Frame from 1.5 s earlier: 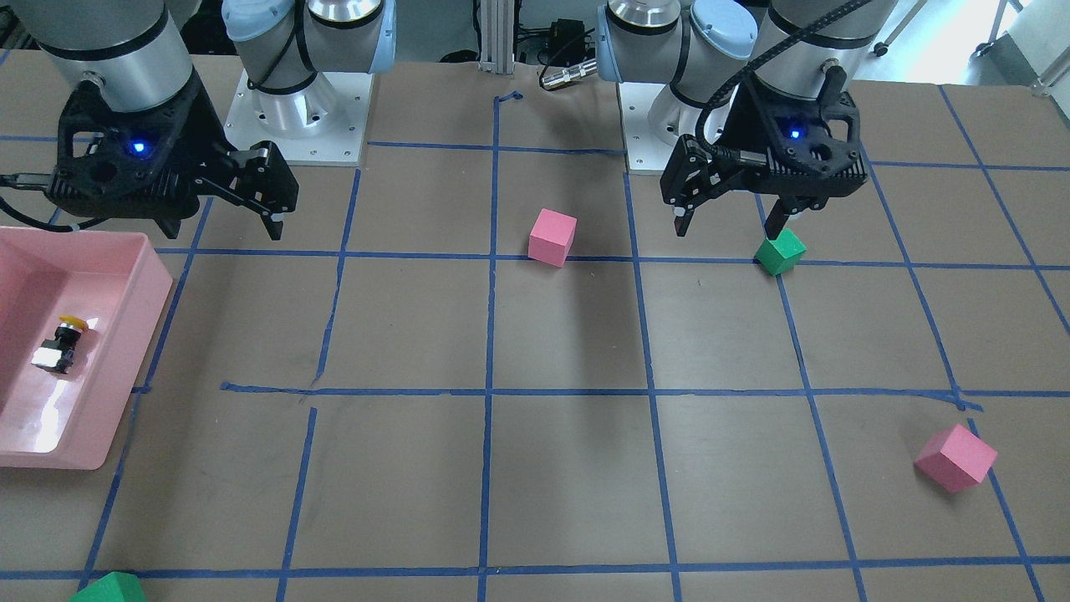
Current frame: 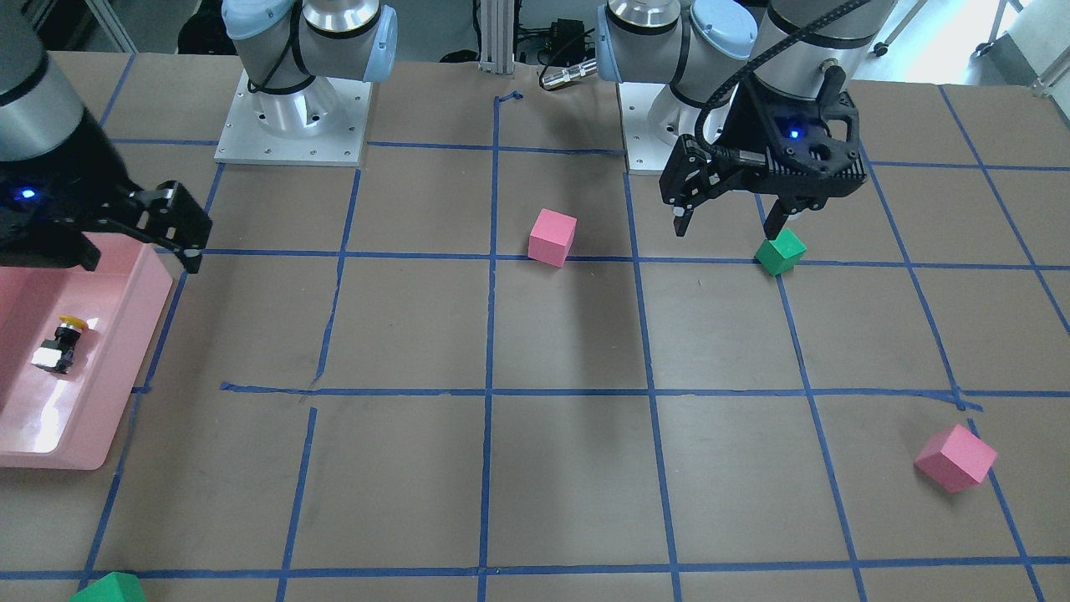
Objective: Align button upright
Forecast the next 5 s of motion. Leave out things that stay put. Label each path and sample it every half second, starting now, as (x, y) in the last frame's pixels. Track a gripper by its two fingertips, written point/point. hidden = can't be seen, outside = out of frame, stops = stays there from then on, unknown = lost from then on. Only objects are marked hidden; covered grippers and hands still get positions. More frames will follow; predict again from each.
robot's right gripper: (170, 273)/(76, 269) (38, 317)/outside (47, 356)/outside (74, 365)/(7, 361) (73, 366)/(7, 361) (63, 375)/outside (64, 374)/outside (66, 373)/(2, 367) stops

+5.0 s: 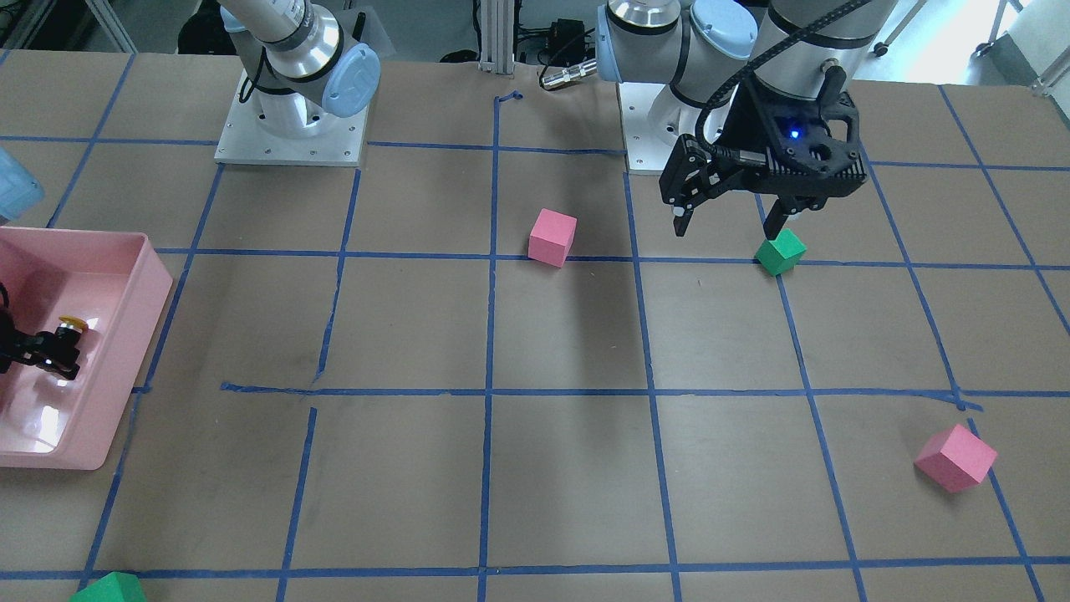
yellow-capped black push button: (60, 344) (60, 344) (60, 344) (61, 344) (63, 344) (37, 327) (7, 305) (43, 303) (248, 328) hidden hidden
robot's right gripper: (72, 374)/(10, 367) (79, 365)/(16, 358) (85, 363)/(24, 357) (88, 362)/(32, 357) (76, 361)/(49, 359) (52, 355)/(24, 353) (12, 322)/outside (92, 337)/(55, 339) (317, 345)/(284, 345) (428, 351)/(398, 349) (487, 363)/(459, 360)

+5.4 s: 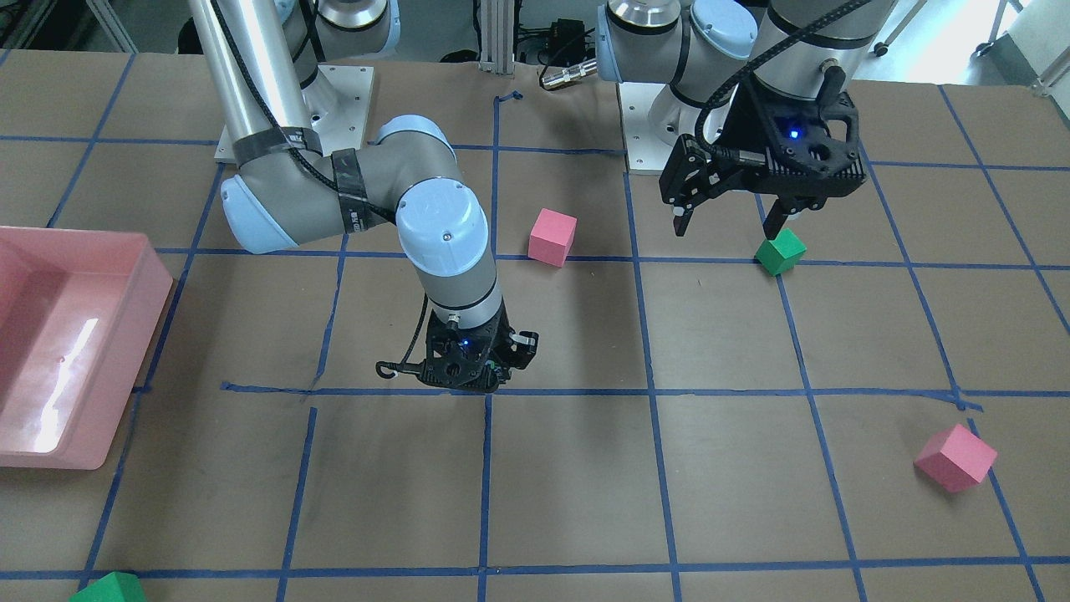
robot's left gripper: (764, 235)/(681, 232) (764, 235)/(681, 232) (763, 235)/(680, 232) (752, 237)/(673, 234) (738, 259)/(662, 256) (705, 282)/(636, 281) (630, 290)/(567, 292) (564, 298)/(505, 297) (537, 324)/(480, 321) (519, 338)/(465, 334) (503, 342)/(477, 340)
robot's right gripper: (509, 371)/(483, 369) (513, 373)/(488, 371) (511, 369)/(486, 367) (511, 365)/(482, 361) (524, 358)/(466, 353) (449, 360)/(379, 357) (298, 264)/(211, 261) (302, 203)/(211, 196) (304, 209)/(214, 202) (290, 213)/(201, 206) (291, 214)/(203, 207)

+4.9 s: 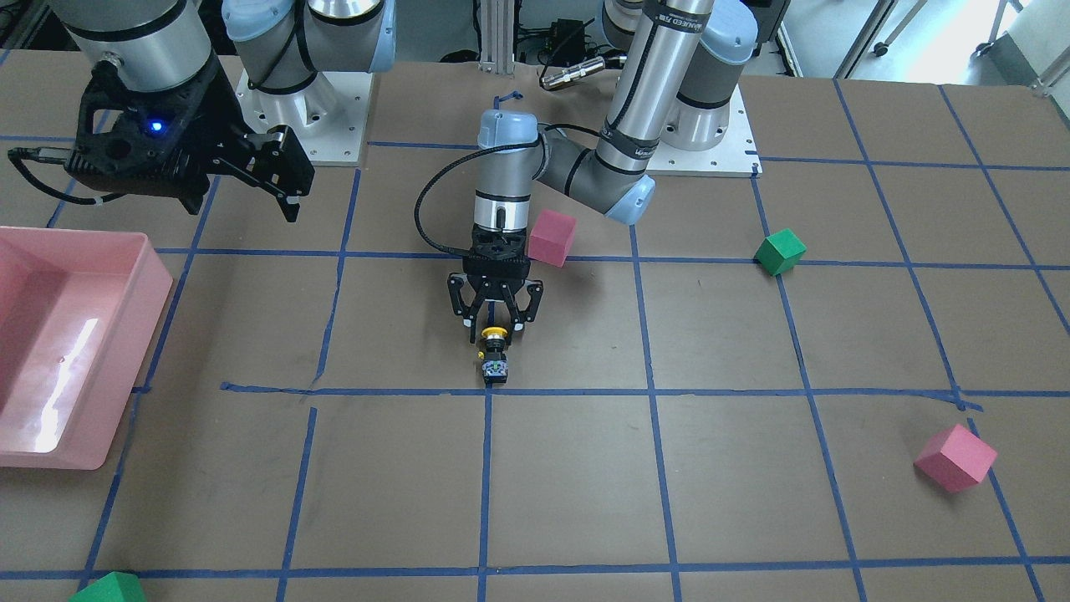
yellow-capped black push button: (495, 356) (492, 356) (493, 380) (498, 390) (499, 386) (490, 378) (485, 375) stops
robot's left gripper: (506, 341)/(474, 339) (501, 342)/(475, 340) (497, 361)/(470, 359) (507, 369)/(479, 371) (496, 349)/(472, 359) (479, 349)/(460, 366) (477, 349)/(462, 369) (477, 355)/(461, 379) (509, 354)/(475, 403) (572, 321)/(519, 360) (673, 262)/(596, 270)

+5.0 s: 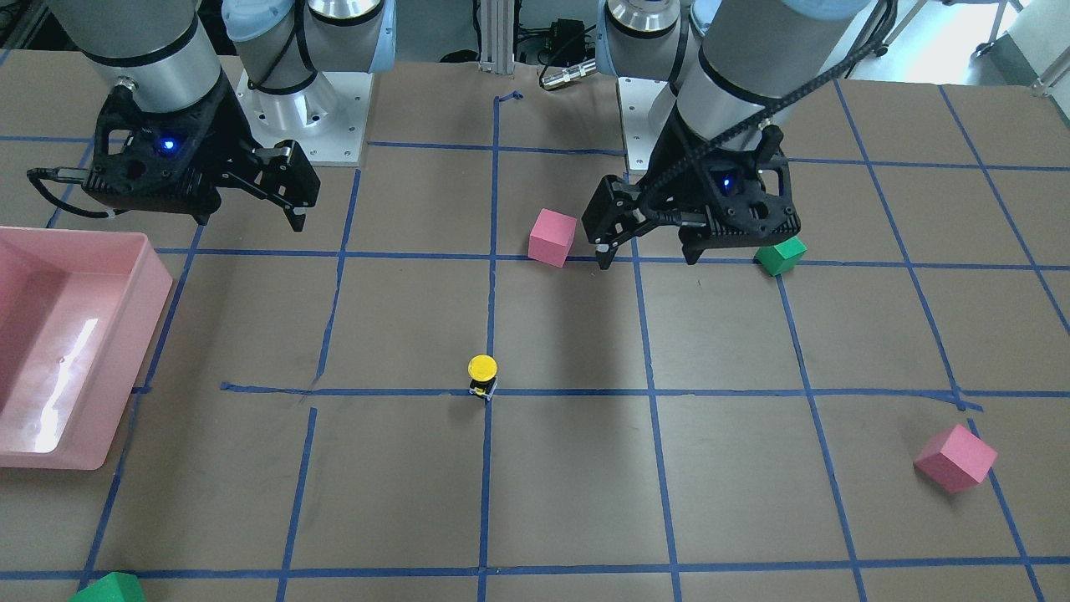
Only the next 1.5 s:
robot's left gripper: (681, 260)/(602, 266) (778, 234)/(692, 230) (790, 238)/(705, 233) (788, 250)/(702, 245)

